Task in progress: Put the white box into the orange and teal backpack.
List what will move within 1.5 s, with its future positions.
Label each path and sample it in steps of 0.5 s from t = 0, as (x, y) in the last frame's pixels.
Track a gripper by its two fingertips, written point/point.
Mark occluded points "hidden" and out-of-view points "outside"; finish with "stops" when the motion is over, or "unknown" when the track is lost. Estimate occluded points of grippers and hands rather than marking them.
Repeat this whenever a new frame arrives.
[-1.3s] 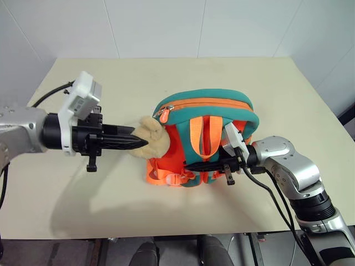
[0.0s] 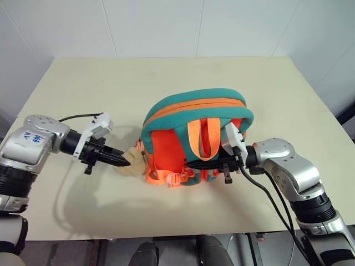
left gripper: (125, 153)/(131, 164) (130, 154)/(136, 168) (125, 141)/(132, 158) (95, 134)/(104, 152)
right gripper: (189, 155)/(184, 165) (191, 154)/(186, 165) (207, 147)/(201, 173) (259, 140)/(256, 166)

